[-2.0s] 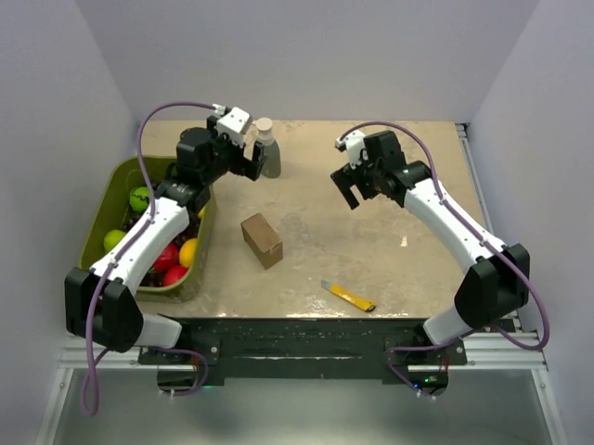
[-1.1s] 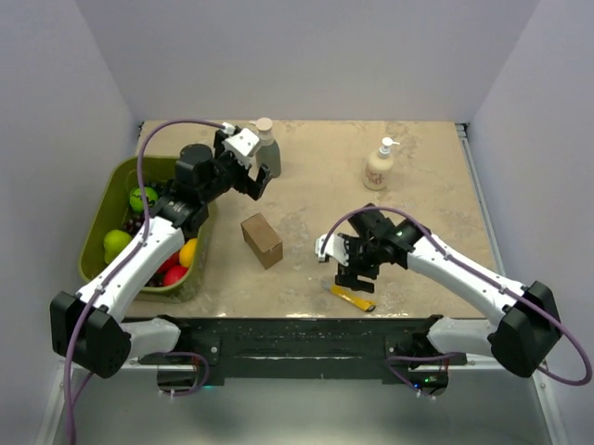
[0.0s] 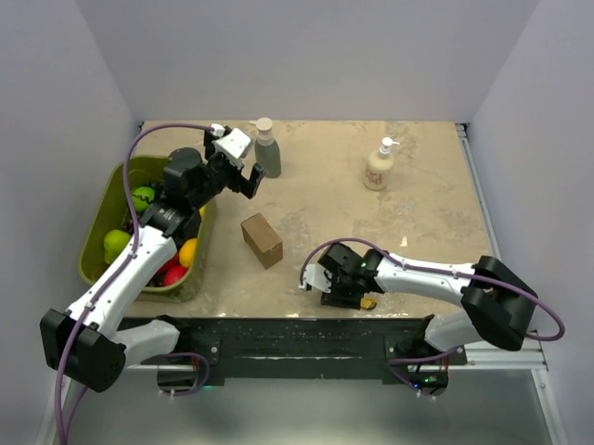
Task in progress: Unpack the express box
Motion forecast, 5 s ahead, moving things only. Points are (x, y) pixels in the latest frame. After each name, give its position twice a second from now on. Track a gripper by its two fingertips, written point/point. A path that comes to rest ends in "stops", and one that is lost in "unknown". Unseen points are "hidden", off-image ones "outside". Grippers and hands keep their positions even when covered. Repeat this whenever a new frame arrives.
yellow utility knife: (349, 296) hidden (328, 235) (320, 237) (318, 235) (320, 230) (307, 207) (300, 191) (300, 183) (303, 178) (306, 174)
robot's left gripper: (237, 145)/(266, 168) (238, 152)/(264, 176) (268, 189)/(276, 223) (292, 218)/(288, 244) (304, 219)/(301, 233) (306, 227)/(306, 227) (292, 203)/(292, 204) (281, 191)/(282, 192) (290, 189)/(290, 190) (297, 190)/(297, 191) (297, 183)/(297, 184)
robot's right gripper: (347, 303)/(347, 285) (342, 283)/(343, 276) (326, 239)/(327, 232) (316, 240)/(317, 233) (313, 237)/(315, 230) (315, 236)/(316, 230) (327, 186)/(339, 157) (325, 183)/(336, 162) (314, 182)/(315, 167) (311, 182)/(311, 169) (310, 181)/(310, 169)

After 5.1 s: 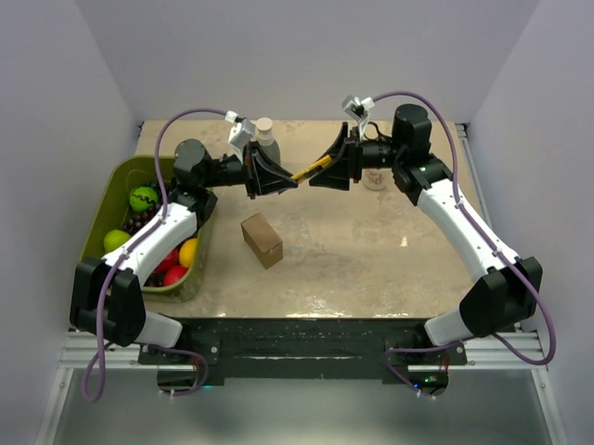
yellow utility knife: (306, 173) (307, 171) (307, 171) (307, 169) (309, 167) (310, 166) (309, 167) (307, 167) (307, 167) (323, 162) (363, 152)
robot's left gripper: (297, 181)/(297, 181) (299, 177)/(299, 177) (301, 179)/(301, 179) (301, 175)/(302, 181) (302, 180)/(302, 180) (301, 180)/(302, 180) (301, 180)/(302, 181) (302, 180)/(302, 181) (302, 182)/(302, 182) (289, 164)/(295, 180) (280, 190)/(275, 227)
robot's right gripper: (309, 181)/(310, 169) (307, 180)/(307, 170) (305, 176)/(305, 171) (306, 173)/(306, 170) (306, 171)/(307, 168) (309, 184)/(311, 167) (307, 178)/(308, 166) (305, 175)/(305, 166) (305, 172)/(305, 168) (319, 151)/(321, 148) (353, 155)/(357, 153)

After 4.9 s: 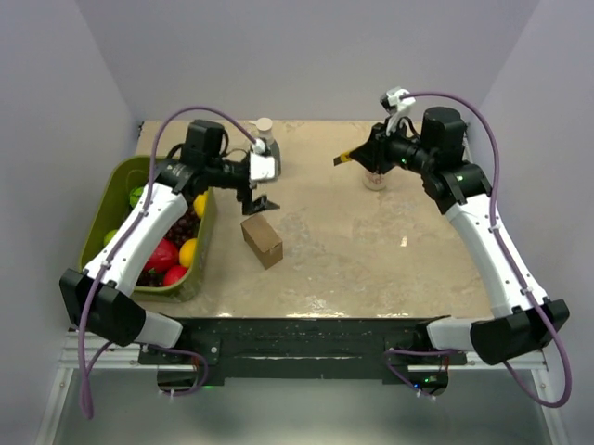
brown cardboard box: (262, 240) (262, 240) (265, 239) (286, 231) (300, 232) (303, 225) (303, 222) (303, 222) (304, 218) (313, 202) (314, 201)
yellow utility knife: (362, 152) (365, 152) (368, 142) (375, 148) (375, 154) (373, 159) (374, 163) (377, 163) stops
robot's left gripper: (279, 169)/(280, 205) (276, 218)/(261, 249) (283, 224)/(266, 246) (304, 219)/(296, 237) (321, 216)/(319, 229) (312, 186)/(319, 206) (310, 178)/(312, 208) (311, 205)/(308, 234) (308, 207)/(303, 231) (316, 196)/(316, 204) (311, 168)/(321, 189)
robot's right gripper: (353, 152)/(356, 150) (355, 153)/(359, 151) (359, 143)/(362, 140) (369, 152)/(373, 150) (368, 156)/(371, 154) (365, 158)/(369, 156) (366, 166)/(369, 164) (372, 164)/(375, 163) stops

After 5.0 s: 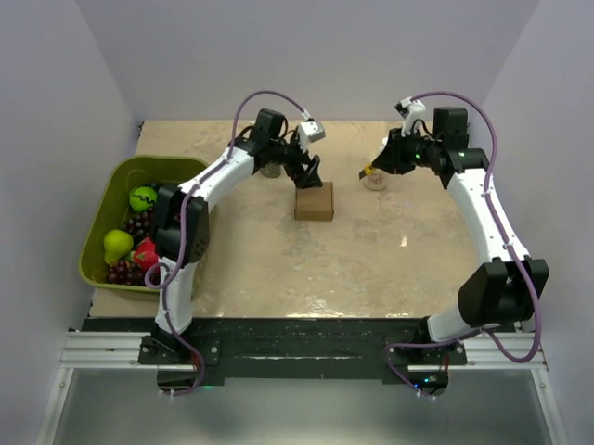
brown cardboard box: (314, 201) (314, 201) (314, 201) (317, 201) (304, 202) (298, 203) (301, 202) (304, 204) (318, 210) (330, 215) (338, 229)
yellow utility knife: (380, 163) (357, 171) (352, 176) (346, 178) (334, 183) (328, 186) (339, 181) (350, 168) (356, 176) (375, 178) (403, 169)
robot's left gripper: (311, 164)/(322, 185) (291, 186)/(312, 195) (291, 197)/(308, 199) (301, 198)/(304, 199) (310, 180)/(312, 181) (294, 160)/(307, 172) (268, 180)/(286, 187) (275, 186)/(292, 193) (305, 193)/(318, 202) (326, 197)/(337, 208) (342, 228)/(345, 242)
robot's right gripper: (375, 163)/(378, 162) (350, 174)/(354, 172) (350, 180)/(354, 179) (339, 182)/(343, 180) (326, 187)/(329, 185) (321, 190)/(324, 188) (344, 180)/(348, 179) (344, 170)/(348, 169) (351, 183)/(354, 181) (375, 179)/(379, 177) (398, 168)/(402, 167)

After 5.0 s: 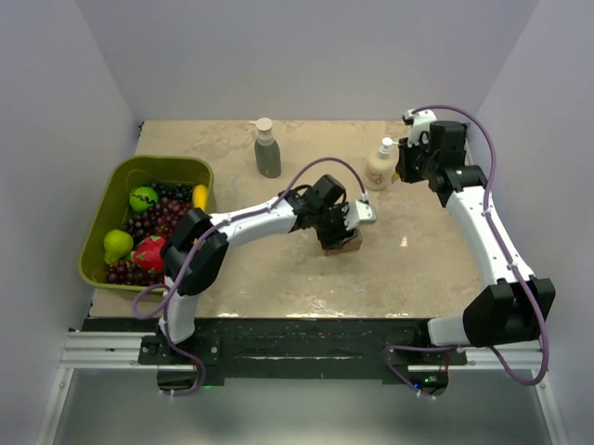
brown cardboard box: (339, 230) (339, 232) (339, 232) (338, 232) (336, 232) (336, 232) (334, 234) (324, 234) stops
yellow utility knife: (406, 168) (389, 189) (385, 182) (381, 181) (367, 173) (364, 174) (372, 183) (357, 188) (349, 185) (343, 187) (342, 189)
robot's left gripper: (340, 233)/(343, 247) (305, 181)/(318, 204) (322, 205)/(335, 221) (323, 210)/(337, 221) (308, 211)/(320, 217) (320, 197)/(332, 208) (330, 213)/(336, 218) (313, 213)/(316, 216) stops
robot's right gripper: (398, 168)/(402, 167) (380, 189)/(384, 188) (377, 181)/(381, 180) (374, 187)/(378, 185) (356, 177)/(360, 175) (355, 173)/(359, 171) (363, 185)/(367, 184) (345, 191)/(348, 189) (328, 189)/(331, 186) (331, 189)/(335, 186) (331, 194)/(334, 191)

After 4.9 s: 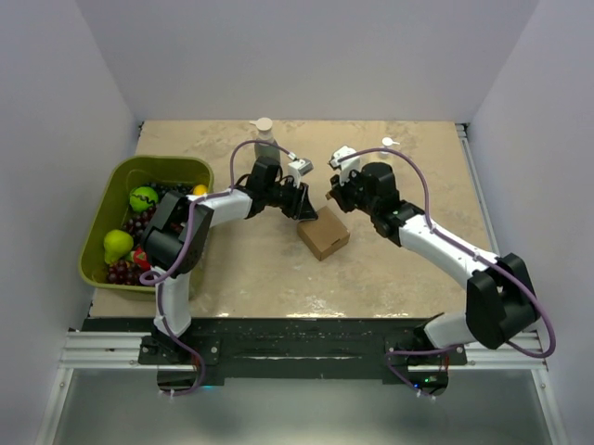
yellow utility knife: (343, 188) (341, 191) (341, 193) (340, 189) (340, 191) (339, 191) (339, 191) (341, 192) (344, 196) (349, 204) (353, 210)
robot's right gripper: (331, 192)/(335, 189) (331, 196)/(334, 193) (330, 198)/(334, 195) (329, 194)/(333, 191) (330, 196)/(333, 194) (330, 196)/(333, 194) (330, 196)/(333, 194) (332, 198)/(335, 195) (335, 202)/(338, 199) (340, 211)/(343, 208) (345, 219)/(348, 216)

